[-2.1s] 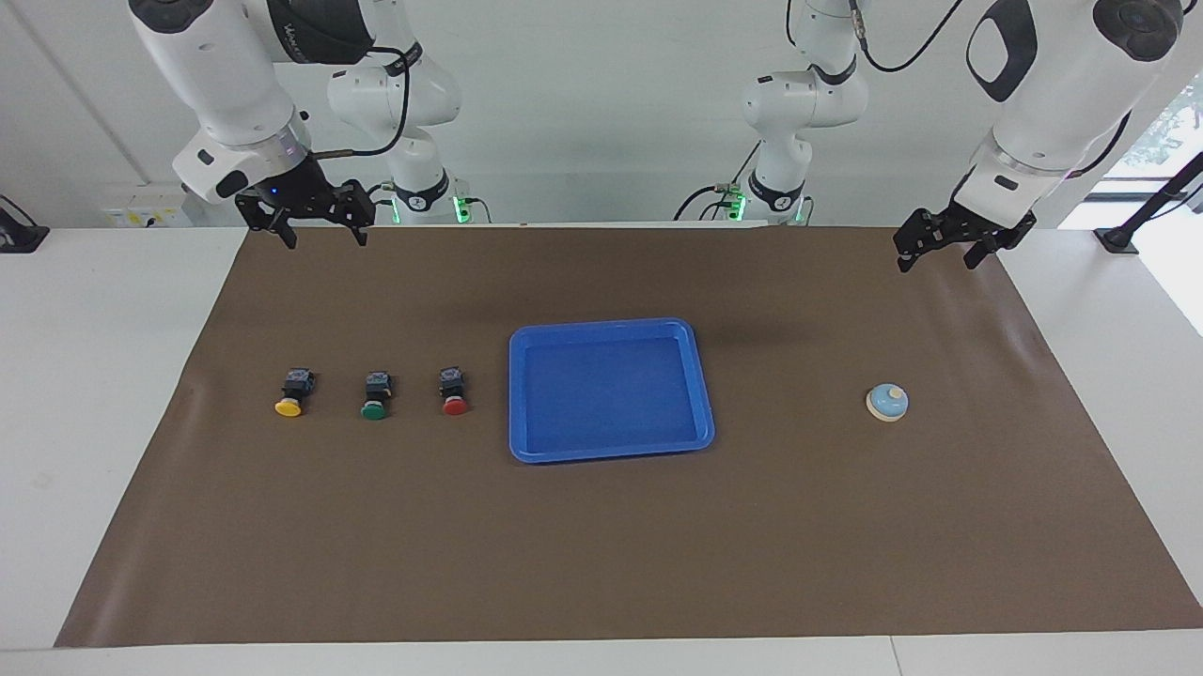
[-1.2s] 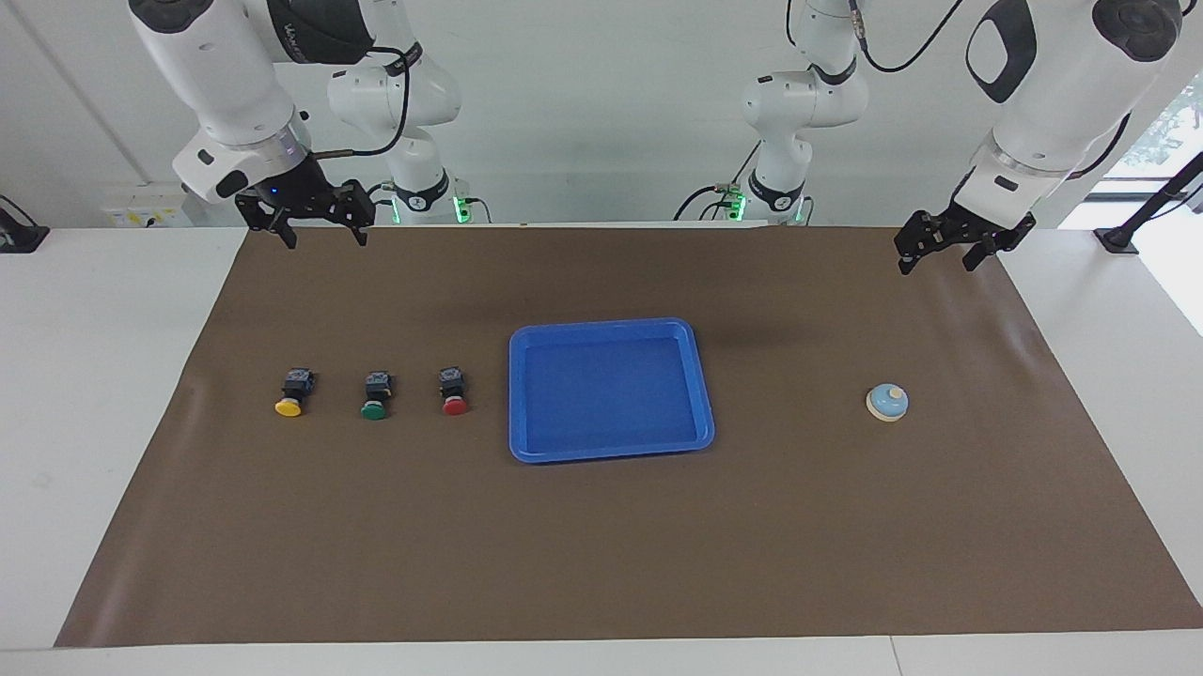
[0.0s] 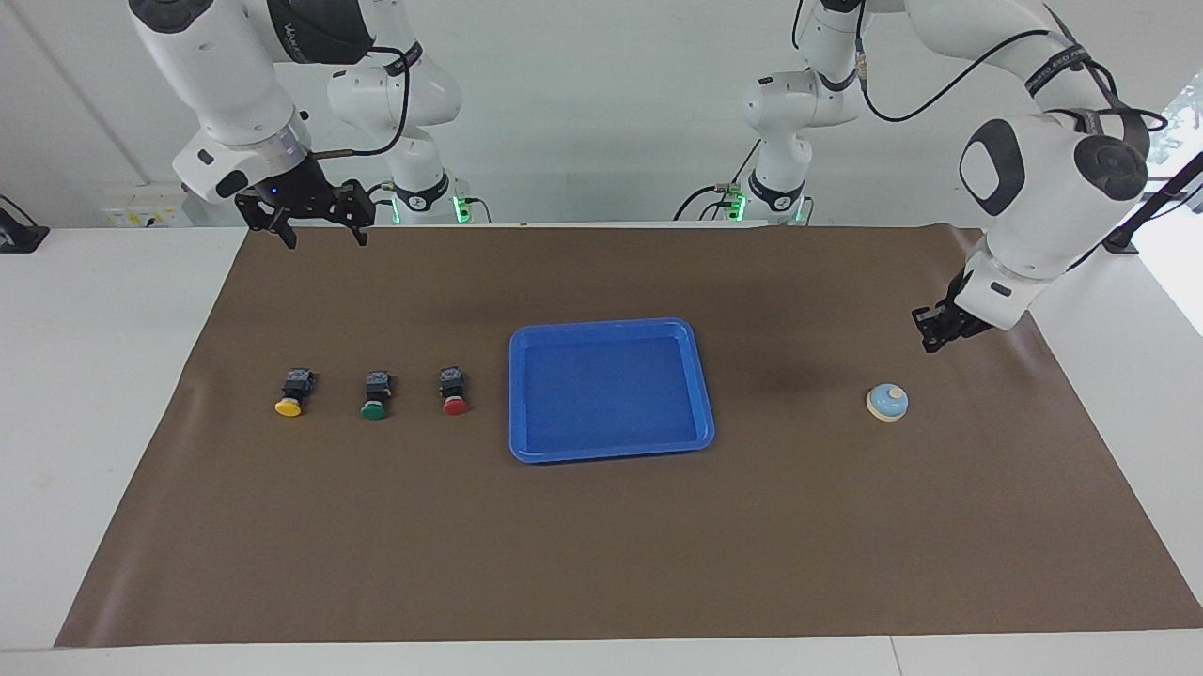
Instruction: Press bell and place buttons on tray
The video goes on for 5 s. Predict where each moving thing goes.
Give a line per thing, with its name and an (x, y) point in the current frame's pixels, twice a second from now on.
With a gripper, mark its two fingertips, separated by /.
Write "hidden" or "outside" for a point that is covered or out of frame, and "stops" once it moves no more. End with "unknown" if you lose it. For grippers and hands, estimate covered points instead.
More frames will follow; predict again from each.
robot's left gripper: (933, 348)/(933, 348) (918, 381)/(919, 381) (899, 388)/(899, 388) (904, 380)/(904, 380) (920, 343)/(955, 339) (908, 293)/(966, 288) (893, 269)/(952, 266) (895, 251)/(955, 247) stops
robot's right gripper: (295, 242)/(361, 240) (295, 242)/(361, 240) (295, 242)/(361, 240) (295, 242)/(361, 240) (295, 242)/(361, 240) (281, 242)/(346, 241) (273, 242)/(338, 242) (238, 266)/(303, 267) (219, 335)/(280, 332) (251, 371)/(306, 368) (261, 381)/(312, 379)

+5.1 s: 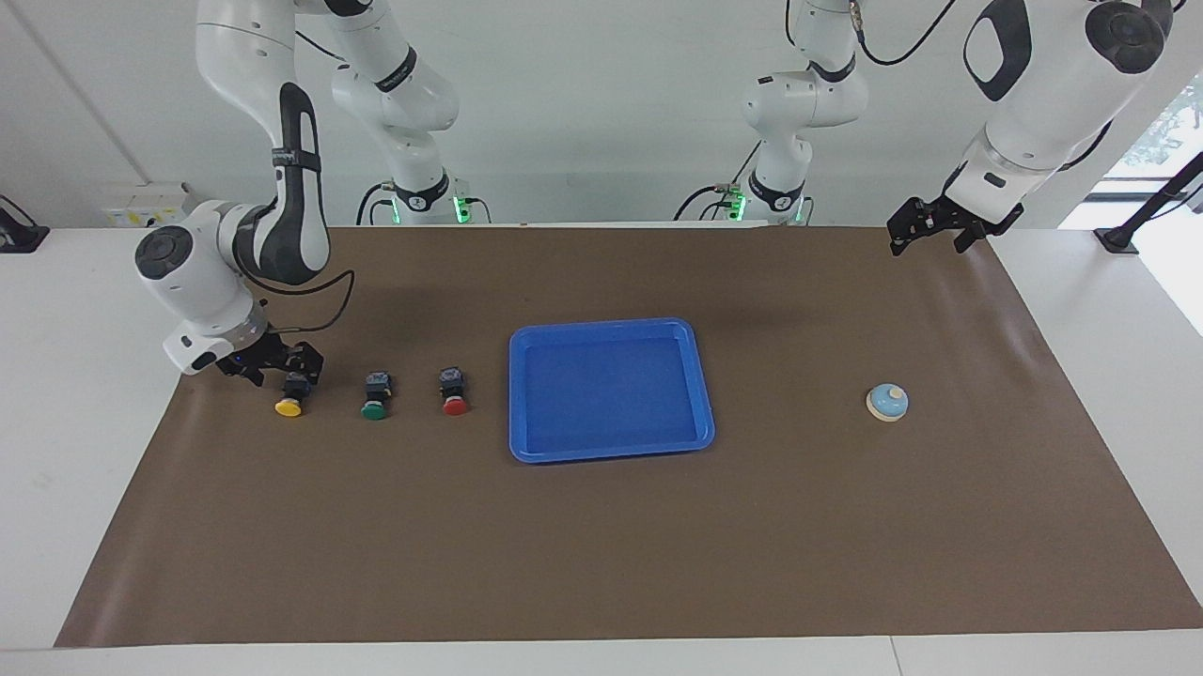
yellow push button: (293, 392) (293, 392) (297, 395) (372, 385) (470, 372) (543, 363) stops
robot's right gripper: (261, 381)/(313, 380) (270, 386)/(319, 386) (285, 391)/(307, 390) (342, 383)/(367, 380) (503, 348)/(527, 350) (534, 357)/(556, 359) (534, 364)/(555, 365) (532, 367)/(556, 368) (494, 360)/(546, 362) (358, 380)/(412, 380) (352, 379)/(403, 382)

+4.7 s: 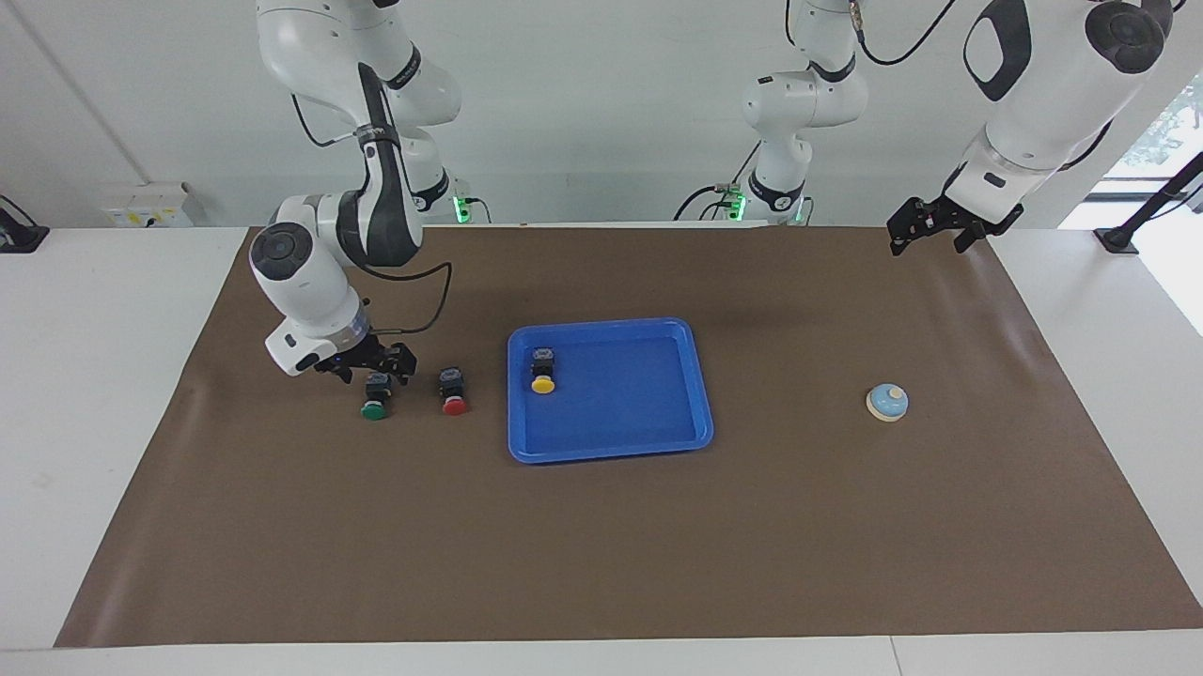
green push button: (376, 396) (376, 396) (373, 396) (387, 396) (488, 378) (568, 364) (592, 369) stops
robot's right gripper: (350, 379)/(403, 381) (349, 382)/(399, 385) (360, 387)/(394, 389) (371, 391)/(394, 391) (476, 373)/(499, 371) (565, 354)/(587, 353) (581, 362)/(602, 362) (581, 365)/(607, 364) (557, 359)/(608, 360) (425, 379)/(481, 375) (420, 383)/(472, 377)

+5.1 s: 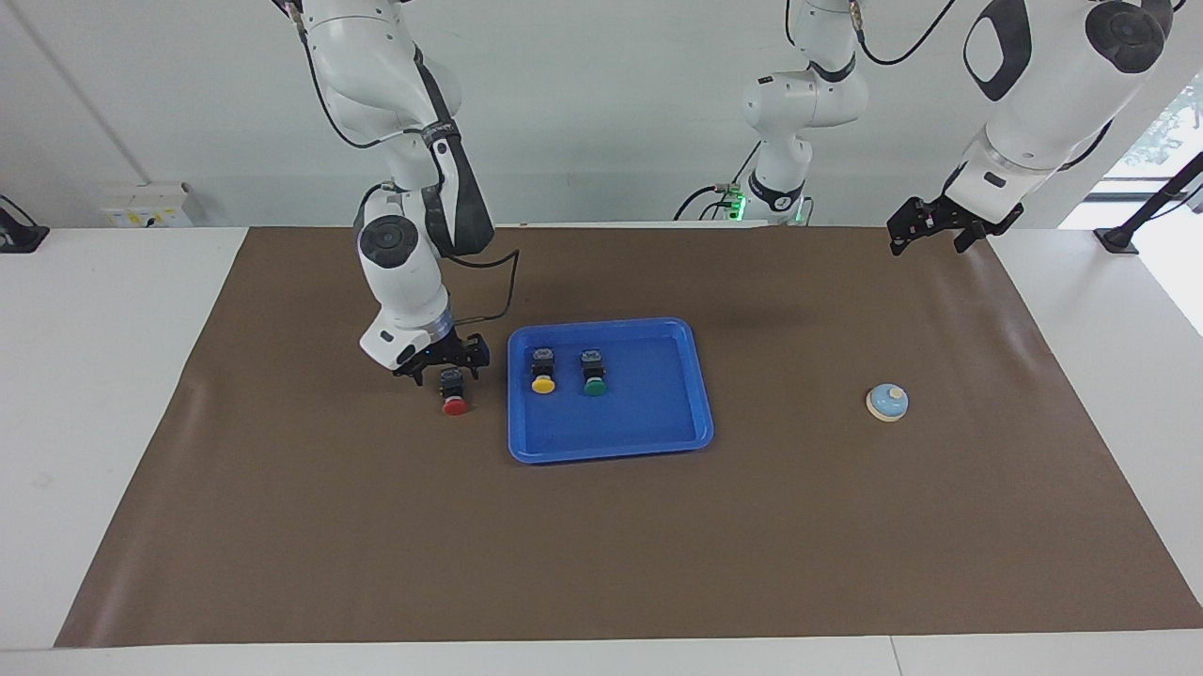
red push button: (453, 391) (458, 391) (465, 391) (524, 380) (620, 366) (644, 366) stops
robot's left gripper: (899, 249)/(958, 245) (899, 249)/(958, 245) (899, 249)/(958, 245) (899, 249)/(958, 245) (899, 249)/(958, 245) (899, 249)/(958, 245) (899, 249)/(958, 245) (899, 249)/(958, 245) (899, 250)/(958, 246) (920, 269)/(946, 267) (925, 297)/(925, 296)
robot's right gripper: (422, 382)/(473, 376) (428, 381)/(475, 376) (450, 385)/(472, 383) (525, 361)/(548, 357) (627, 353)/(649, 351) (632, 362)/(653, 361) (622, 349)/(669, 347) (501, 314)/(563, 308) (350, 273)/(418, 269) (316, 271)/(382, 272) (286, 271)/(352, 275)

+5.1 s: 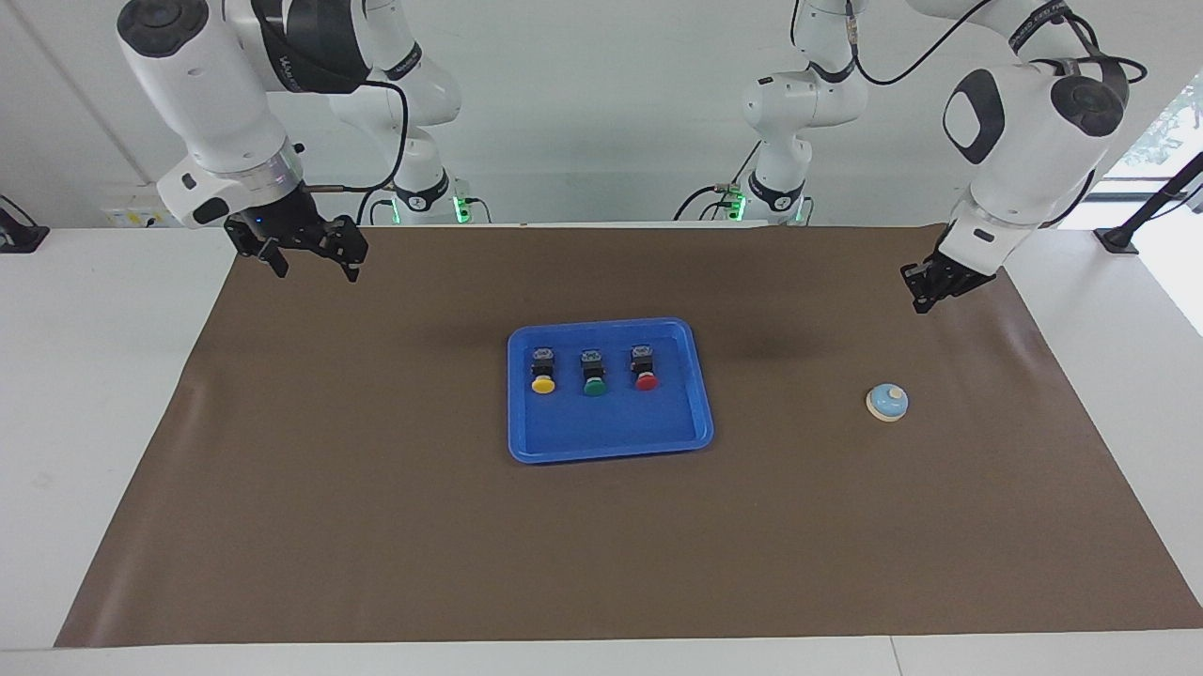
robot's left gripper: (922, 308)/(923, 308) (904, 374)/(904, 374) (899, 393)/(900, 393) (905, 381)/(905, 381) (894, 325)/(932, 322) (892, 280)/(948, 275) (893, 269)/(951, 265) (896, 271)/(953, 267) (896, 271)/(953, 267) (901, 271)/(959, 267) (907, 278)/(966, 274)

